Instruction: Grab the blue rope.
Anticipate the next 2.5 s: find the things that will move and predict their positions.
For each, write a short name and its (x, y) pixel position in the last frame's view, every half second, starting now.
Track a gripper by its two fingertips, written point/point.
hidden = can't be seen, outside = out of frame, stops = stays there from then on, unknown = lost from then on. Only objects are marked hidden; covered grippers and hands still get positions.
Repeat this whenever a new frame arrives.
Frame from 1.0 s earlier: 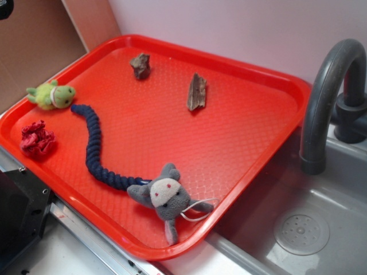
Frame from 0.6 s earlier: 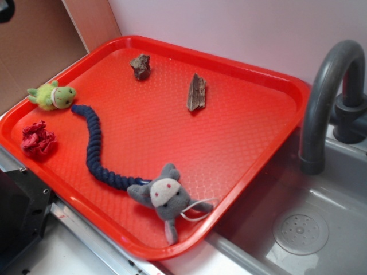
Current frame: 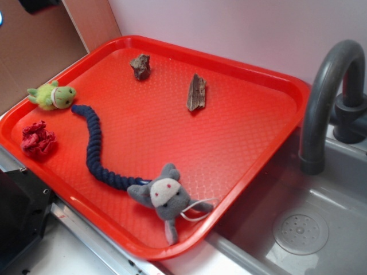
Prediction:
blue rope: (97, 155) (97, 155) (97, 155) (103, 154) stops
black robot gripper: (0, 31)/(31, 13) (42, 82)/(79, 62) (71, 127)/(108, 111) (87, 135)/(116, 121) (103, 142)/(123, 132) (99, 144)/(112, 138)

